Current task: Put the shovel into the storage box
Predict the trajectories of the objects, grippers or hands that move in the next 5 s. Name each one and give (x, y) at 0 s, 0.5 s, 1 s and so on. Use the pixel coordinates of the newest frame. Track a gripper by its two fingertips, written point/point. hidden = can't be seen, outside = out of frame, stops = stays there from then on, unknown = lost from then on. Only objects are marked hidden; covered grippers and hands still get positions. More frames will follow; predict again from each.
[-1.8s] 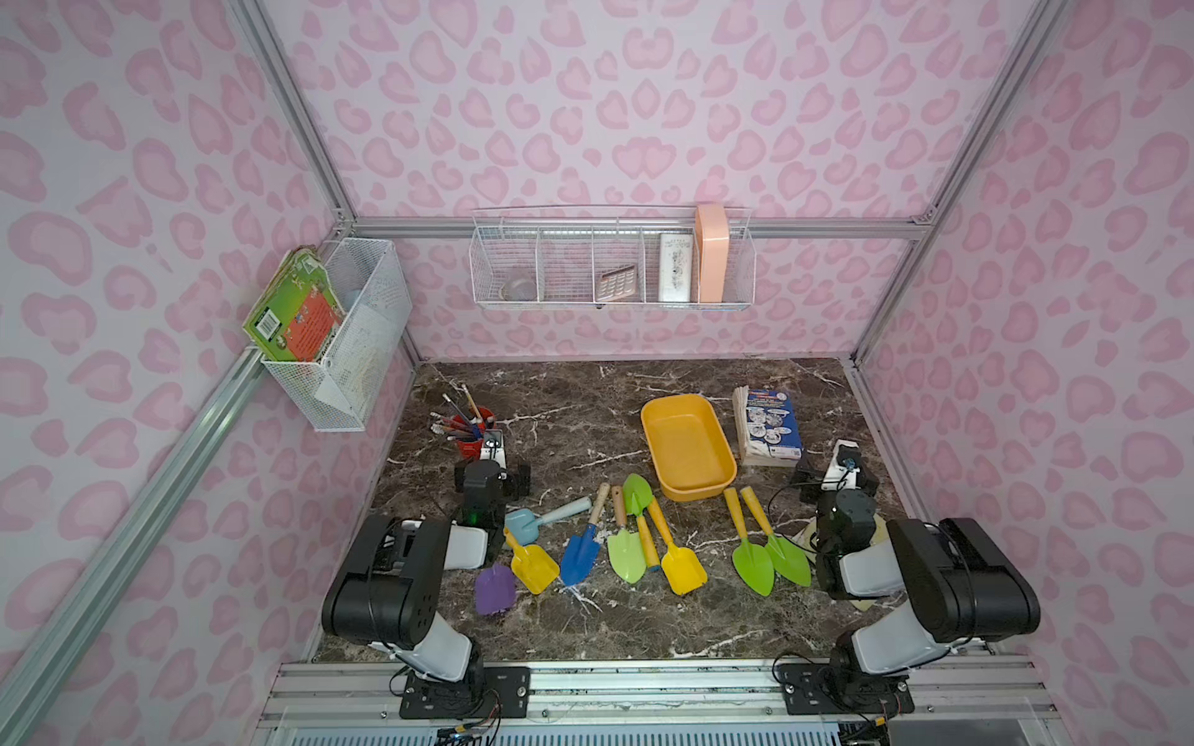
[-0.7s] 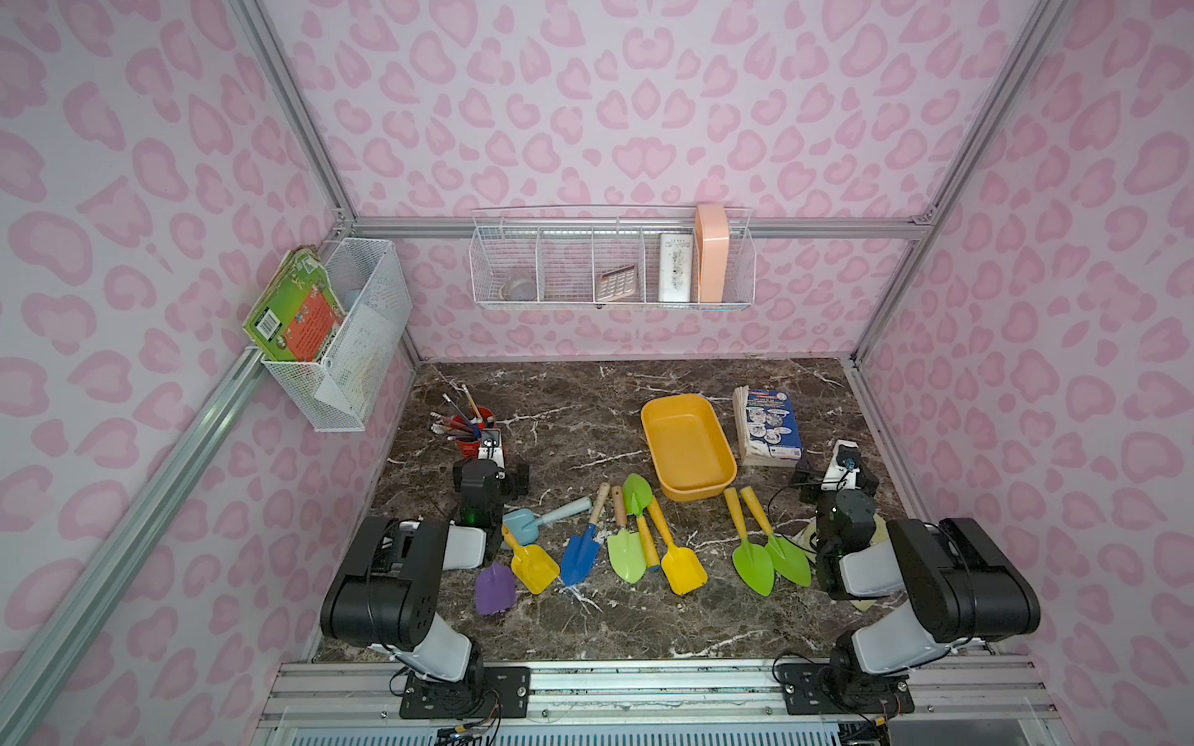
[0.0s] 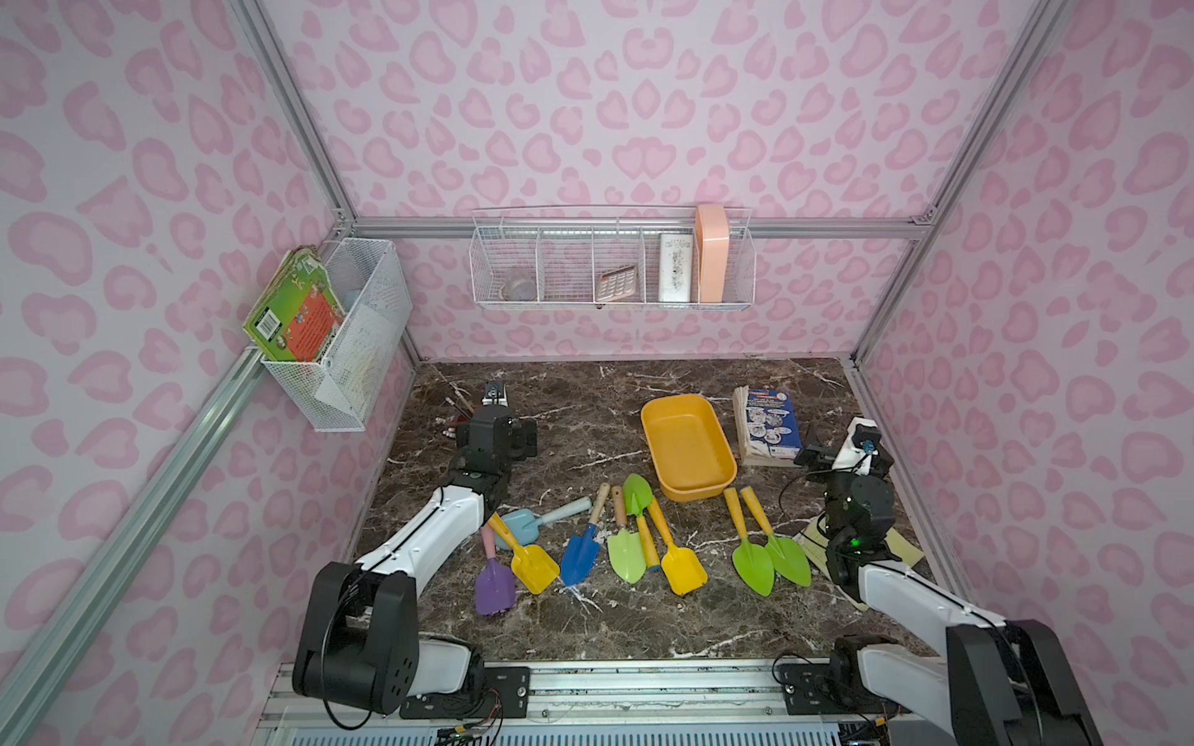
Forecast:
green shovel with yellow handle: (750, 548) (750, 548) (750, 548) (750, 548) (750, 548) (750, 548) (750, 548) (746, 550) (750, 533) (742, 490) (717, 445)
robot's left gripper: (477, 424)/(525, 423) (509, 419)/(552, 410) (591, 456)/(625, 453) (620, 488)/(661, 494) (644, 509)/(679, 516) (639, 505)/(674, 512) (636, 508)/(671, 515) (634, 509)/(670, 516) (630, 503)/(667, 508) (620, 500)/(657, 503) (606, 506)/(644, 507)
robot's right gripper: (812, 424)/(866, 434) (832, 419)/(867, 436) (784, 420)/(809, 428) (744, 483)/(773, 489) (735, 507)/(760, 510) (728, 517)/(751, 518) (728, 526)/(749, 527) (733, 524)/(741, 525) (740, 507)/(746, 507) (731, 466)/(738, 465) (706, 411)/(713, 410)

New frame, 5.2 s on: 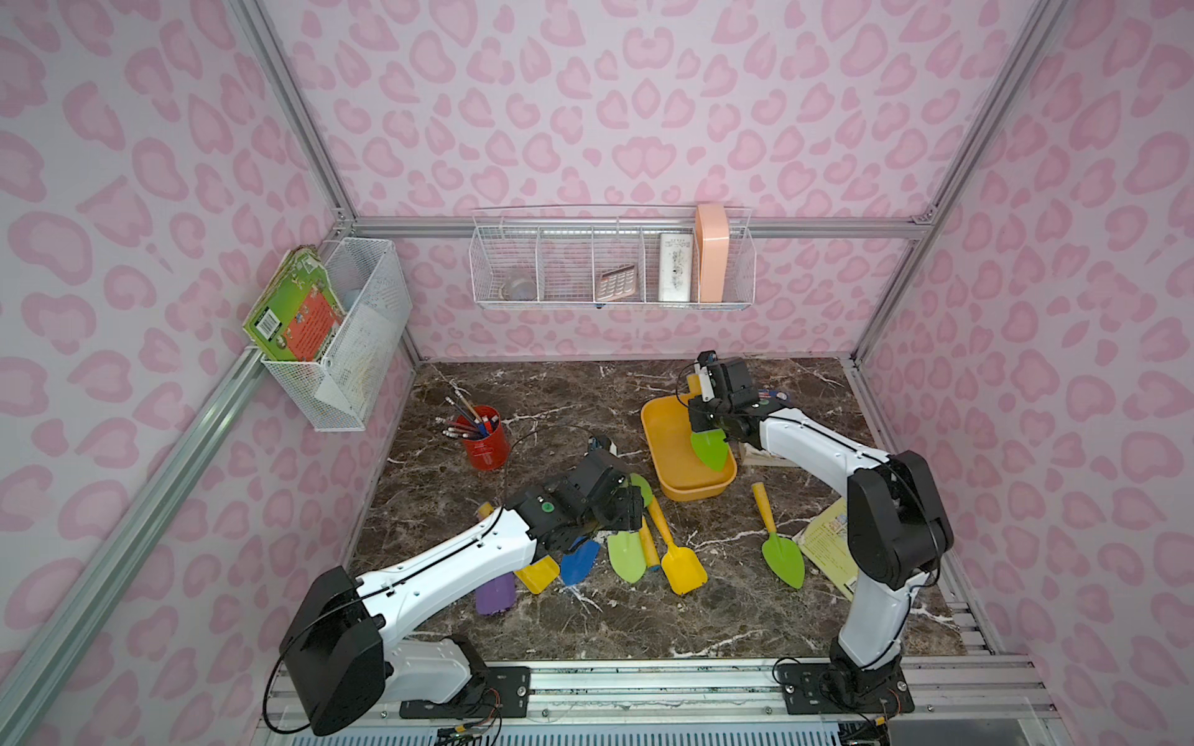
green shovel with yellow handle: (778, 543) (778, 543) (778, 543) (778, 543) (778, 543) (778, 543) (778, 543) (778, 543) (777, 543) (767, 539) (761, 518)
robot's left gripper: (605, 503)/(643, 503) (603, 506)/(641, 506) (603, 506)/(641, 507) (603, 504)/(642, 504) (604, 497)/(646, 500) (662, 507)/(698, 521) (694, 534)/(724, 550) (689, 530)/(720, 545) (687, 529)/(718, 544) (684, 526)/(716, 542) (660, 510)/(694, 522)
robot's right gripper: (695, 408)/(701, 407) (691, 423)/(697, 422) (690, 428)/(697, 427) (687, 418)/(700, 415) (691, 422)/(711, 418) (715, 456)/(743, 454) (762, 498)/(792, 504) (759, 507)/(782, 512) (757, 515)/(777, 519) (759, 515)/(768, 517) (752, 489)/(761, 490)

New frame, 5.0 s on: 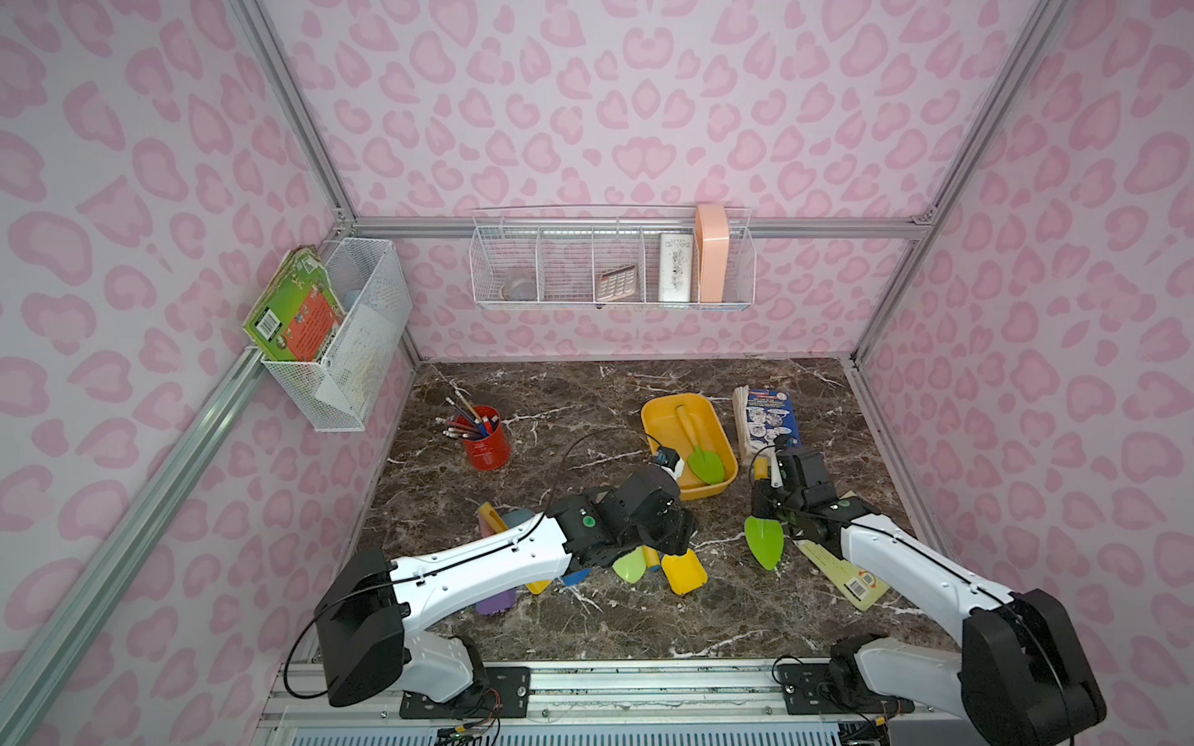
green shovel with yellow handle: (763, 520) (736, 482) (707, 442) (679, 436) (672, 449) stops
robot's left gripper: (662, 511)/(696, 523) (616, 497)/(652, 503) (590, 501)/(627, 503) (582, 503)/(619, 505) stops
robot's right gripper: (753, 492)/(762, 493) (727, 458)/(736, 458) (695, 417)/(703, 416) (667, 415)/(675, 414) (658, 429)/(666, 427) (657, 430)/(665, 429) (655, 422)/(668, 419) (656, 425)/(669, 423) (664, 440)/(671, 439) (662, 430)/(677, 427) (665, 449)/(684, 444)

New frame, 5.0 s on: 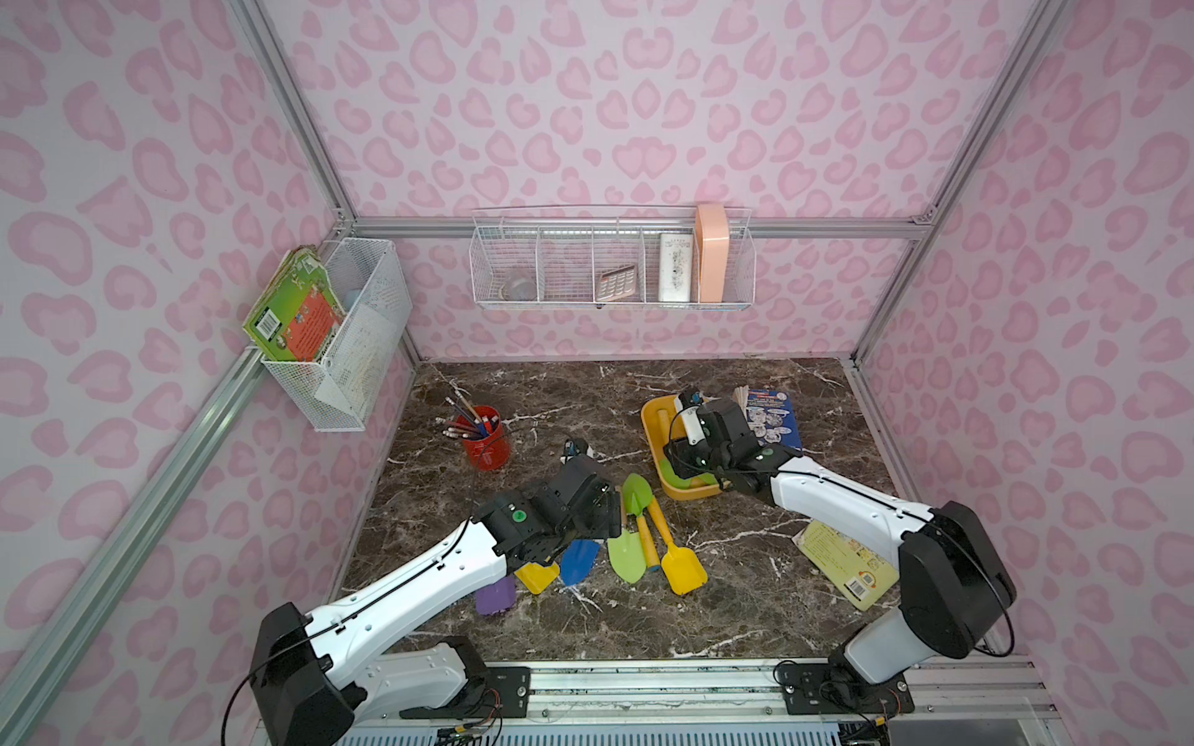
green shovel with yellow handle: (642, 515) (642, 515) (642, 515) (642, 515) (636, 513) (637, 501) (645, 468) (691, 425) (705, 411) (688, 423) (688, 428)
robot's left gripper: (577, 509)/(619, 509) (570, 532)/(612, 533) (570, 543)/(605, 542) (566, 538)/(602, 537) (565, 537)/(601, 536) (566, 529)/(606, 528) (579, 507)/(622, 509) (619, 505)/(658, 508) (633, 503)/(672, 506) (622, 502)/(662, 506) (616, 507)/(655, 510)
robot's right gripper: (665, 449)/(684, 444) (654, 486)/(676, 476) (649, 531)/(670, 521) (643, 551)/(661, 541) (642, 546)/(650, 543) (643, 535)/(651, 531) (654, 508)/(662, 504) (696, 461)/(704, 459) (702, 440)/(710, 439) (690, 449)/(697, 448) (687, 455)/(695, 454)

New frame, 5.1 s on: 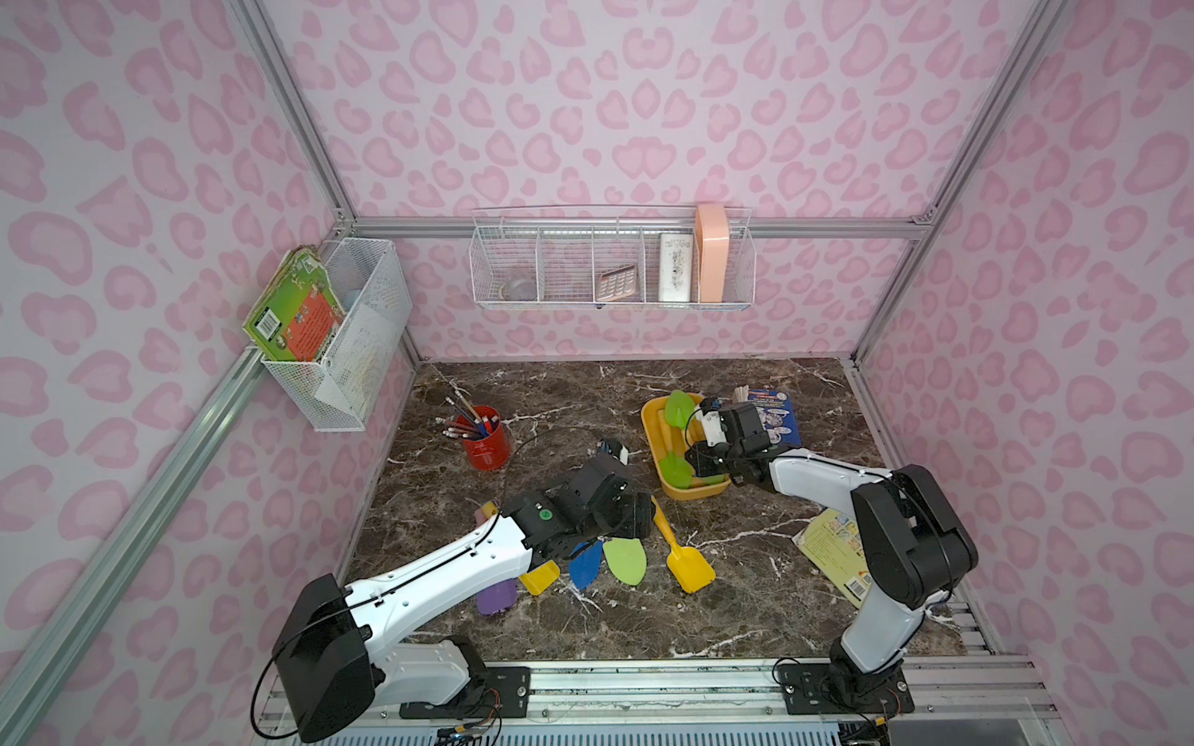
yellow plastic shovel: (683, 552) (683, 552) (683, 552) (683, 552) (683, 552) (683, 552) (683, 552) (683, 552) (683, 552) (682, 548) (687, 524)
robot's left gripper: (616, 507)/(655, 510) (615, 508)/(653, 511) (613, 510)/(652, 513) (612, 510)/(651, 512) (608, 509)/(647, 510) (591, 522)/(625, 521) (573, 535)/(607, 534) stops
robot's right gripper: (687, 455)/(695, 454) (689, 457)/(697, 456) (693, 468)/(700, 466) (687, 464)/(704, 461) (689, 453)/(707, 450) (670, 486)/(690, 478) (657, 529)/(676, 519) (660, 537)/(677, 529) (659, 536)/(670, 531) (660, 534)/(665, 532) (658, 506)/(664, 503)

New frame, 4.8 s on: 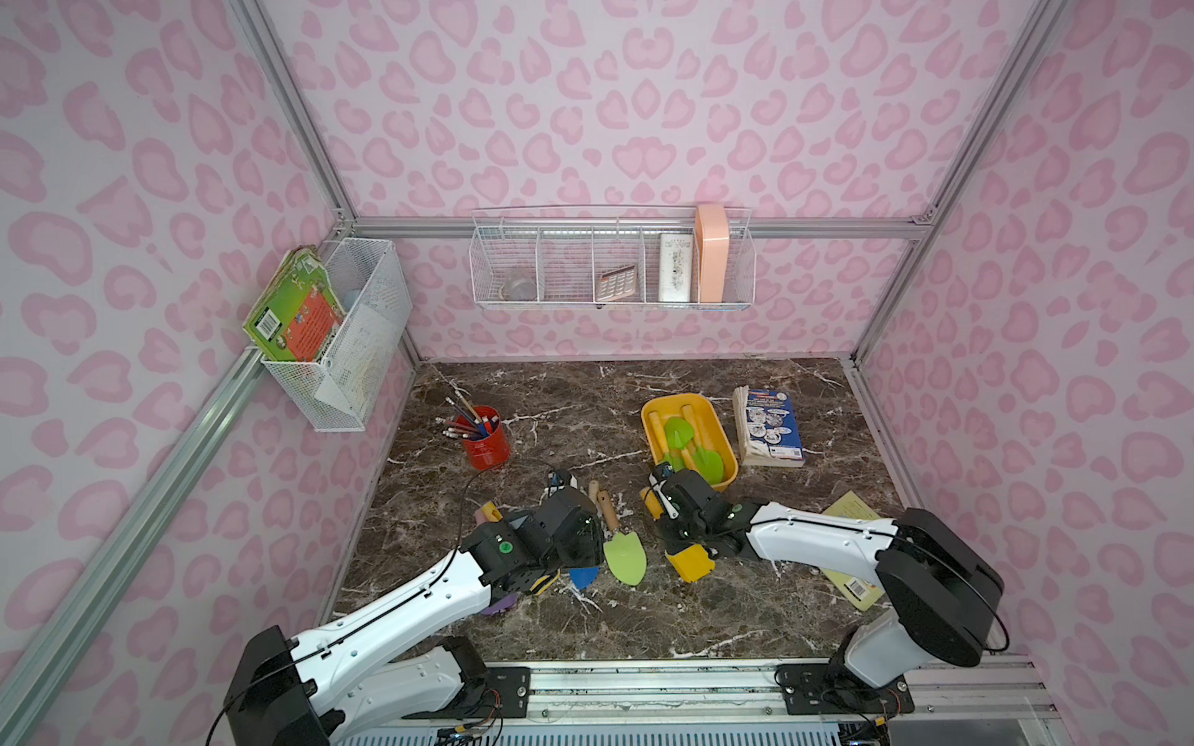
yellow plastic shovel: (681, 543) (693, 503) (708, 453) stops
robot's left gripper: (569, 539)/(603, 537) (587, 532)/(621, 530) (608, 526)/(641, 525) (607, 526)/(640, 525) (602, 526)/(635, 525) (597, 528)/(631, 526) (593, 527)/(627, 526) (589, 527)/(623, 525) (577, 525)/(614, 524) (549, 531)/(584, 529) (526, 546)/(562, 542)
robot's right gripper: (660, 526)/(666, 523) (670, 482)/(676, 480) (695, 433)/(701, 432) (701, 426)/(707, 425) (700, 431)/(705, 430) (698, 432)/(703, 431) (697, 432)/(702, 431) (692, 432)/(705, 430) (684, 429)/(700, 426) (646, 465)/(663, 457) (615, 524)/(632, 513)

